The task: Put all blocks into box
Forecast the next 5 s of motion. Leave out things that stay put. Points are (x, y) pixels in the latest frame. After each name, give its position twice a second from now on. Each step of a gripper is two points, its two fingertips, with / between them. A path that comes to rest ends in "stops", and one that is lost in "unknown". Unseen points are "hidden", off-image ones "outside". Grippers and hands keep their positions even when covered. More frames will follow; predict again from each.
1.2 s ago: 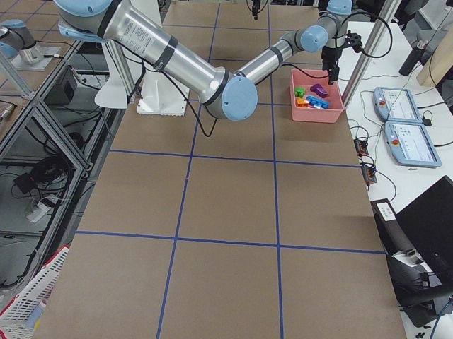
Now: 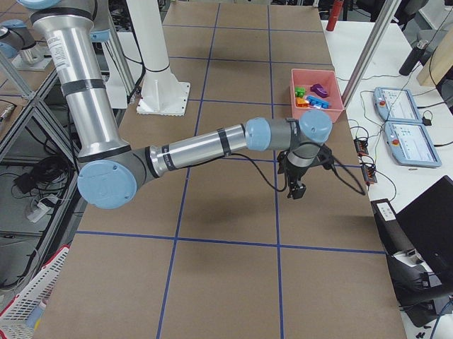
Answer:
robot's left gripper: outside/(248, 1) outside outside outside outside outside stops
robot's right gripper: (274, 182)/(282, 205) (256, 204)/(261, 229) (249, 207)/(252, 232) (255, 207)/(256, 232) stops

